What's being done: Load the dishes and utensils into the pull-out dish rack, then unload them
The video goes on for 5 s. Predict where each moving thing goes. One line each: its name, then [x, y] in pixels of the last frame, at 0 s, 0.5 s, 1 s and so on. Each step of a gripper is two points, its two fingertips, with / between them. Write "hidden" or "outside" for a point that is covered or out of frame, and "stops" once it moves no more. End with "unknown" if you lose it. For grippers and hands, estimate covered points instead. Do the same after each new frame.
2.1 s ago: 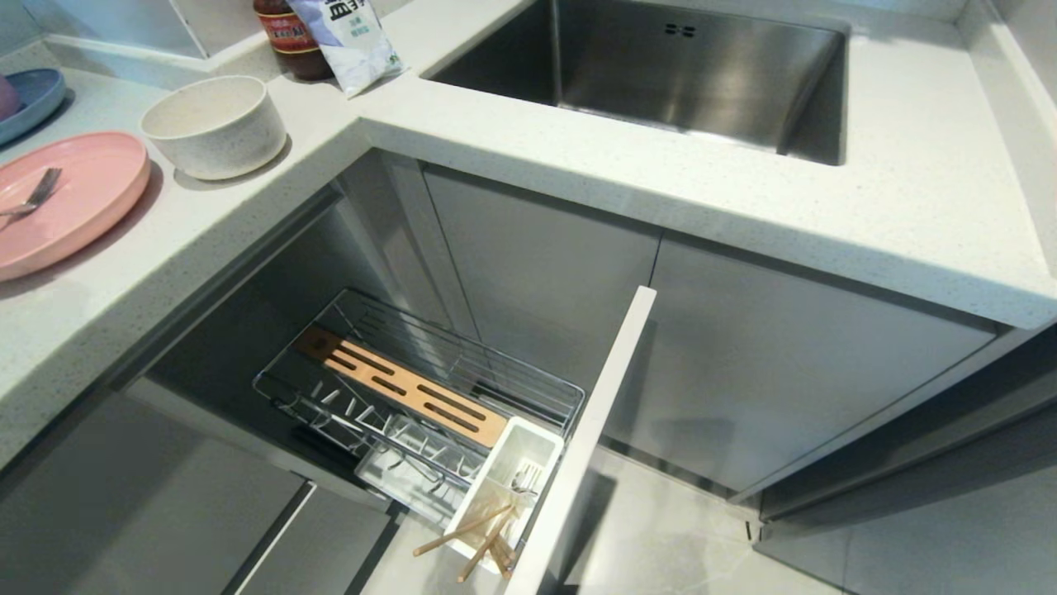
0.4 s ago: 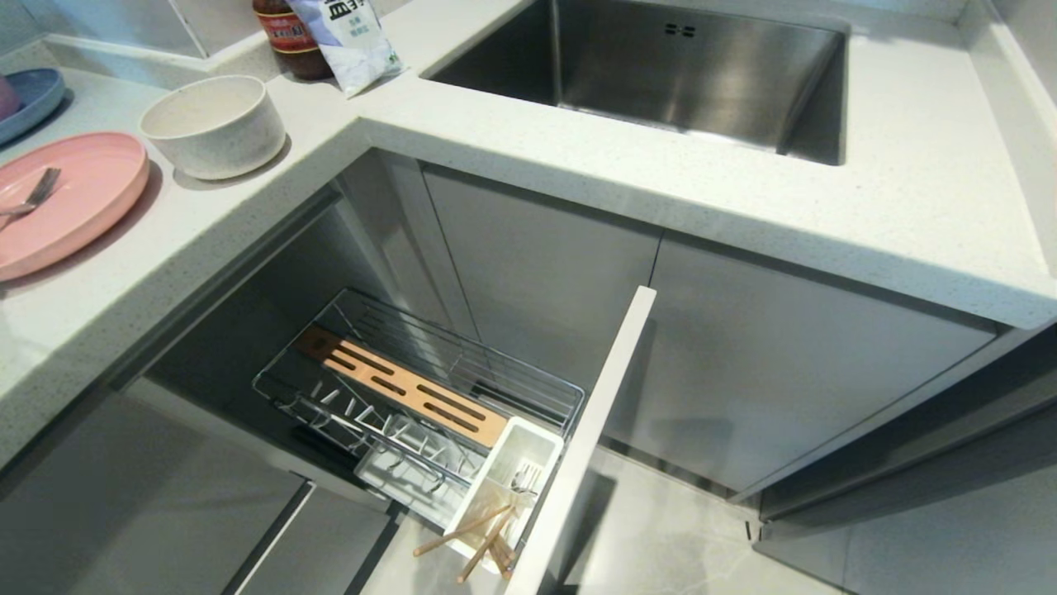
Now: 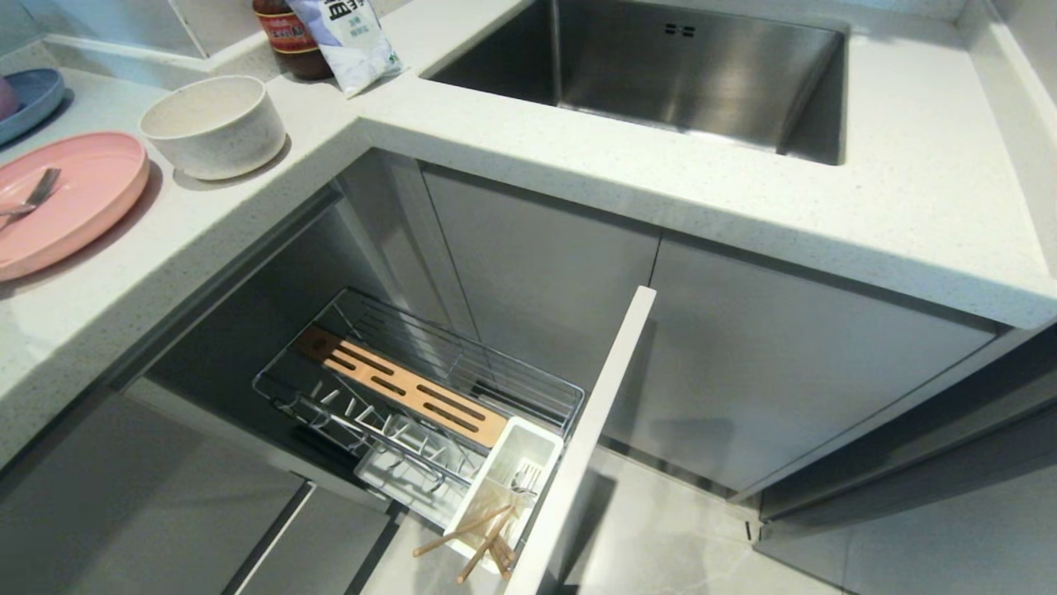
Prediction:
metal fork: [23, 205] [20, 207] [16, 210] [18, 212] [17, 213] [16, 214] [23, 214] [38, 180] [57, 134] [76, 88] [132, 212]
pink plate: [53, 205] [45, 209] [38, 213] stops
robot's left gripper: outside outside outside/[1, 253] outside/[6, 252] outside/[16, 255] outside/[17, 257] outside outside outside [60, 115]/[61, 111] [160, 220]/[162, 216]

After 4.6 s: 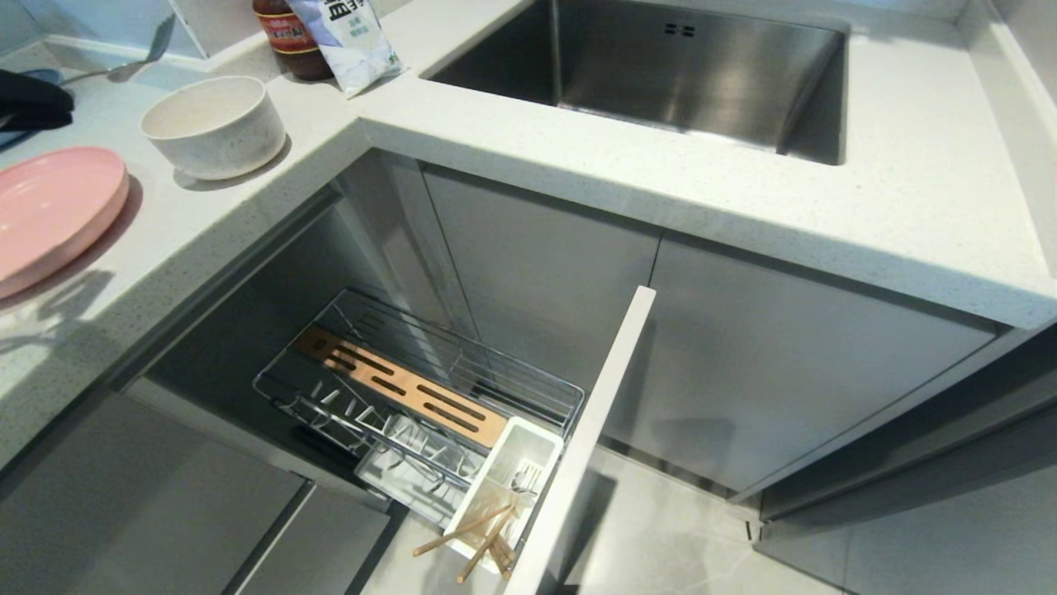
metal fork: [79, 79] [145, 245] [213, 379] [301, 440] [391, 475] [444, 492] [472, 491] [492, 485] [506, 481] stops
robot's left gripper: [83, 115]/[84, 111] [176, 254]/[179, 251] [271, 384]/[275, 383] [350, 436]/[354, 435] [429, 482]/[433, 481] [457, 502]/[461, 502] [483, 499]/[487, 499] [501, 492]/[504, 492] [507, 486]/[510, 486] [517, 484]/[520, 484] [515, 478]/[518, 477]

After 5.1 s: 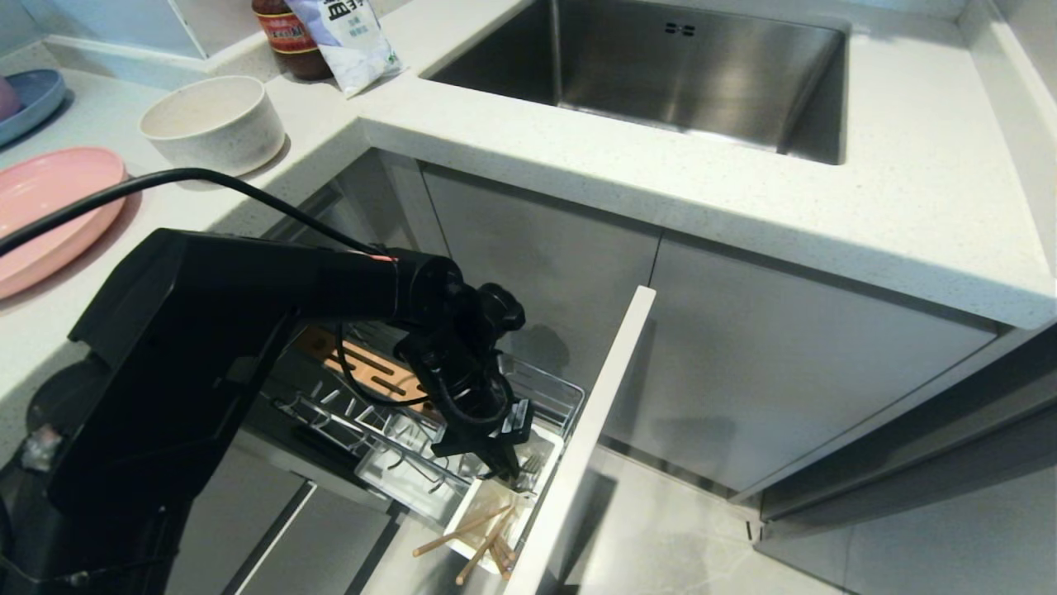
robot's left gripper: [514, 478]/[518, 477] [503, 480]/[529, 477] [487, 475]/[544, 469] [468, 447]/[541, 434] [468, 414]/[503, 407] [413, 334]/[414, 333] [209, 145]/[210, 143] [60, 60]/[62, 59] [122, 112]/[123, 112] [126, 111]/[171, 102] [171, 107]/[239, 89]

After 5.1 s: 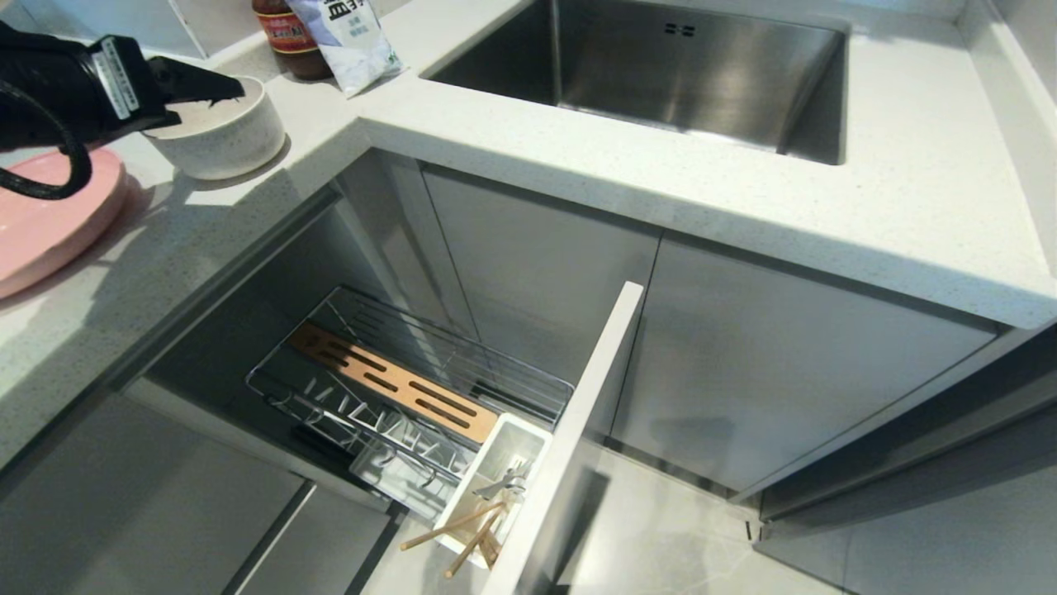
white speckled bowl: [215, 127] [213, 126] [211, 125] [206, 128] [183, 134] [142, 137] [121, 178] [148, 272] [239, 341] [345, 343] [398, 347]
robot's left gripper: [184, 115]/[252, 96] [225, 140]/[298, 122] [228, 144]/[303, 125] [247, 143]/[284, 134] [259, 133]/[262, 133] [211, 108]/[214, 107] [156, 80]/[159, 79] [201, 244]/[204, 243] [279, 277]/[281, 272] [374, 252]/[375, 247] [410, 287]/[410, 283]

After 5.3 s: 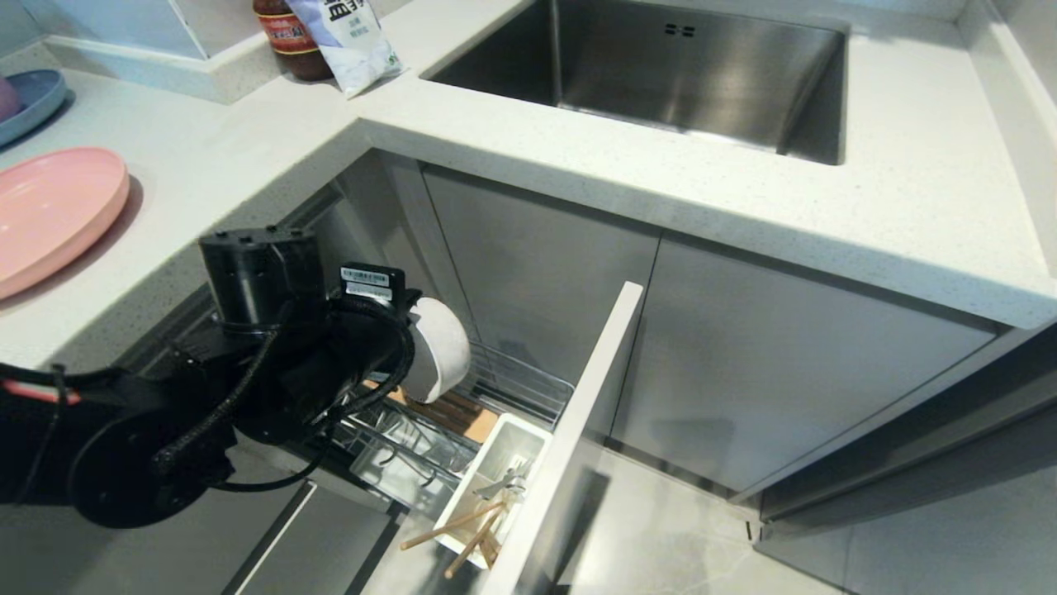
white speckled bowl: [426, 349] [443, 356] [453, 364] [457, 363] [459, 364] [461, 360] [463, 347] [464, 349] [467, 352] [472, 359] [473, 365]
robot's left gripper: [419, 297]/[419, 293] [433, 307]/[433, 304] [444, 324]/[443, 321] [447, 325]/[447, 322] [447, 322]/[447, 319] [449, 329]/[449, 326] [449, 306]/[449, 304] [452, 304]/[451, 302] [459, 315]/[459, 313] [463, 325]/[463, 323] [464, 334]/[464, 331]

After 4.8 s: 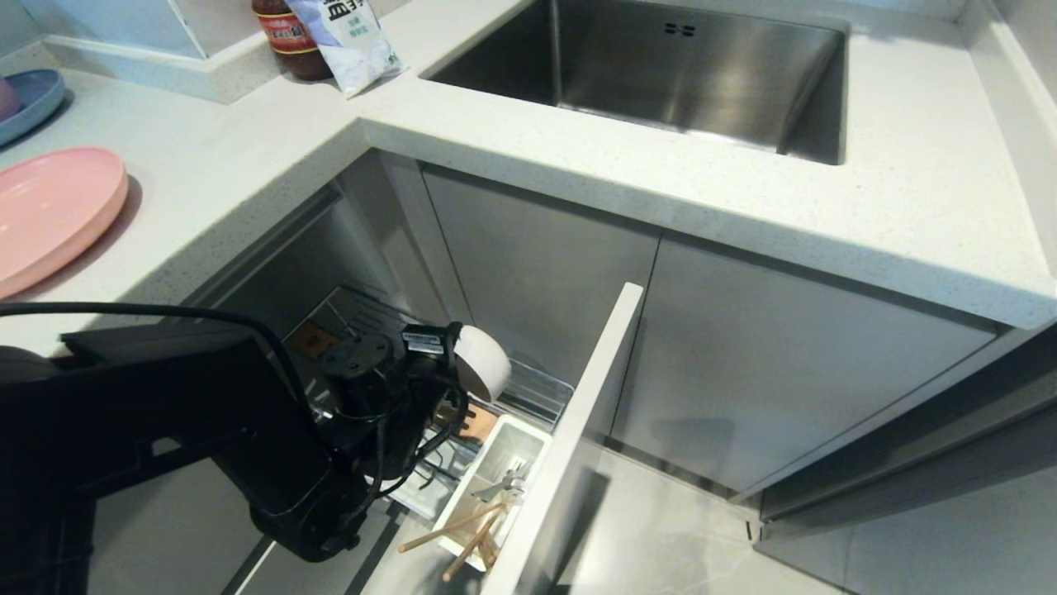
robot's left gripper: [464, 331]/[463, 329] [464, 338]/[464, 335] [462, 355]/[460, 318] [455, 346]/[450, 288] [436, 352]/[438, 308] [412, 344]/[412, 343] [356, 225]/[357, 223] outside outside outside [58, 144]/[61, 144]

